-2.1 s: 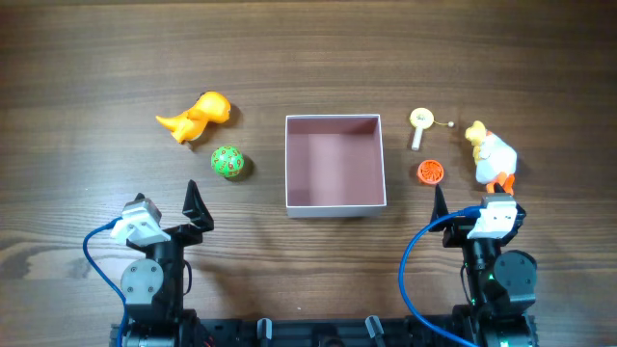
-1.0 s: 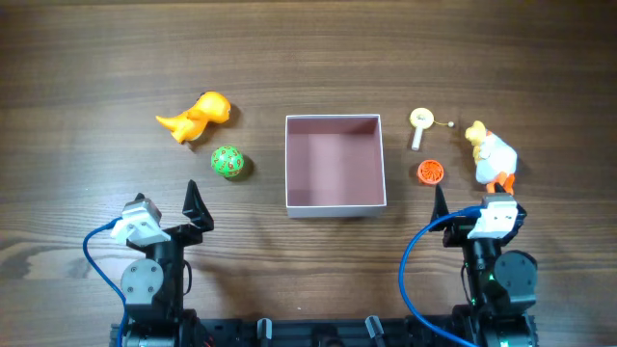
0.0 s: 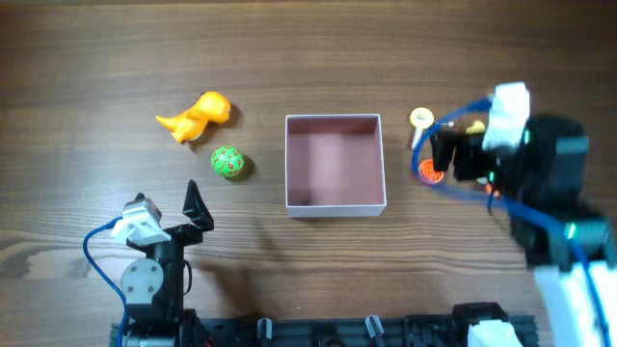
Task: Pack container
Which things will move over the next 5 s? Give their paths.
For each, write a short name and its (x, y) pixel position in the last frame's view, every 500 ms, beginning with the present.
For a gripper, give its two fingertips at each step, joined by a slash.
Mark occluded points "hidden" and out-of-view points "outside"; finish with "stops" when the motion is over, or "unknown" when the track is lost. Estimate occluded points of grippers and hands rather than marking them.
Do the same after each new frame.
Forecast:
white plush duck: (494, 159) (494, 159) (491, 160) (485, 162) (489, 147) (455, 123) (366, 131) (357, 152) (355, 157) stops
robot's right gripper: (433, 128)/(489, 120) (470, 116)/(526, 112) (474, 141)/(516, 147) (486, 150)/(494, 151) (492, 150)/(492, 150) (482, 102)/(482, 102) (354, 128)/(355, 128) (358, 143)/(358, 143) (358, 141)/(358, 141) (360, 145)/(360, 145) (357, 142)/(372, 143)

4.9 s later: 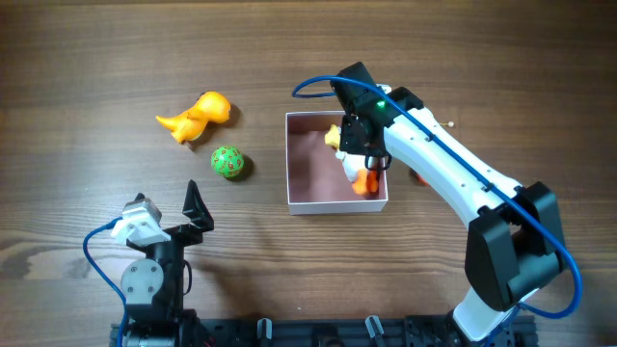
yellow rattle drum: (421, 124) (421, 124) (421, 124) (421, 124) (421, 124) (421, 124) (421, 124) (421, 124) (421, 124) (421, 124) (431, 90)
robot's right gripper: (359, 142)/(370, 143) (351, 138)/(377, 139) (408, 95)/(460, 108) (414, 125)/(448, 136) (407, 130)/(438, 140) (407, 134)/(434, 142) (416, 138)/(423, 141) (418, 139)/(421, 140) (418, 139)/(421, 140) (418, 139)/(421, 140) (426, 109)/(430, 110)

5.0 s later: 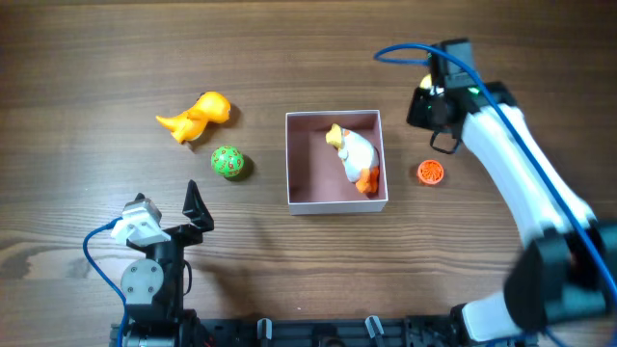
yellow rattle drum: (431, 90) (327, 98) (306, 138) (310, 145) stops
orange round disc toy: (430, 173) hidden (430, 173) hidden (430, 173) (427, 172) (423, 172) (420, 173) (421, 173) (432, 145) hidden
robot's right gripper: (426, 109)/(430, 110) (326, 120)/(330, 120) (310, 156)/(314, 156) (311, 153)/(342, 149) (456, 134)/(497, 148) (430, 156)/(468, 171) (418, 160)/(451, 172) (406, 164)/(437, 170) (413, 170)/(434, 174) (422, 140)/(445, 144) (357, 130)/(381, 126)

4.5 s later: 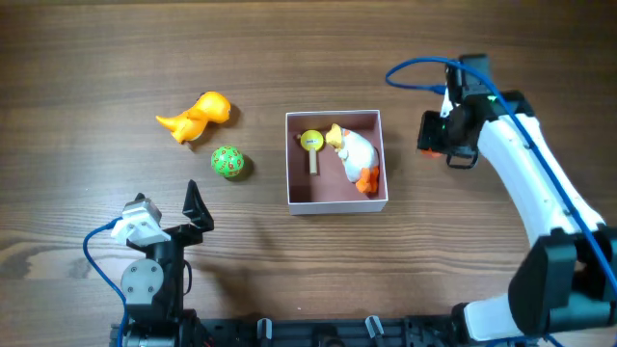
orange round disc toy: (432, 145) hidden hidden hidden (351, 188) (350, 189) stops
robot's left gripper: (143, 194)/(190, 182) (143, 194)/(190, 182) (143, 194)/(190, 182) (143, 194)/(190, 182) (143, 194)/(190, 182) (143, 194)/(190, 182) (143, 194)/(190, 182) (143, 194)/(190, 182) (143, 194)/(190, 182) (180, 187)/(225, 191) (132, 101)/(191, 96)
robot's right gripper: (422, 140)/(445, 144) (357, 130)/(381, 126) (291, 155)/(313, 147) (316, 156)/(339, 150) (335, 183)/(358, 178) (334, 188)/(362, 182) (328, 176)/(363, 169) (436, 121)/(489, 135) (445, 117)/(497, 134) stops

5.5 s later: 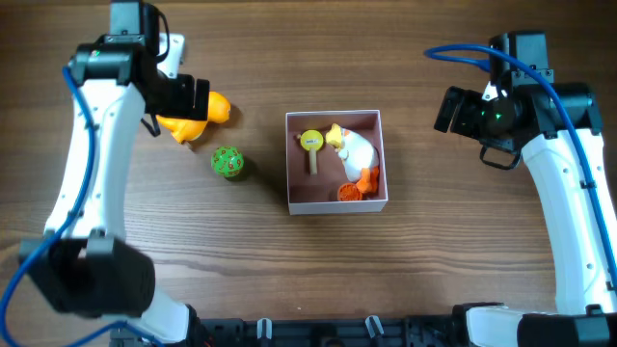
orange toy dinosaur: (197, 117) (197, 117) (198, 120) (193, 111) (257, 59) (312, 135) (321, 163) (320, 169) stops
robot's left gripper: (151, 101)/(202, 107) (173, 98)/(213, 113) (187, 119)/(207, 127) (191, 120)/(191, 120) (240, 42)/(241, 42) (314, 132)/(314, 132) (322, 164)/(322, 164) (314, 166)/(322, 164) (295, 158)/(312, 153) (200, 138)/(247, 116) (211, 159)/(255, 147)

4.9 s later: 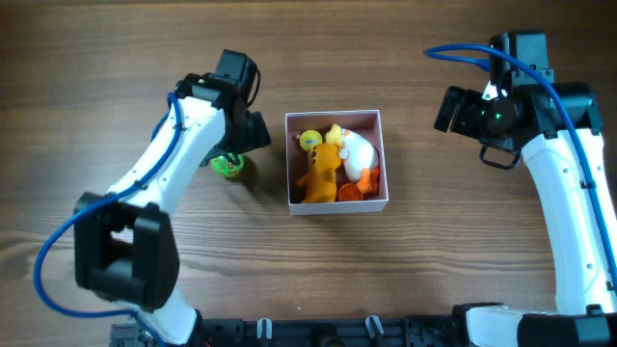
green patterned ball: (228, 161) (228, 161) (230, 152) (241, 114) hidden hidden (307, 137) stops
robot's left gripper: (209, 156)/(254, 143) (205, 165)/(248, 151) (227, 170)/(232, 168) (249, 108)/(255, 106) (320, 117)/(328, 117) (315, 127)/(329, 127) (290, 131)/(335, 131) (277, 124)/(321, 122) (164, 114)/(208, 93) (159, 116)/(202, 94) (159, 116)/(202, 94)

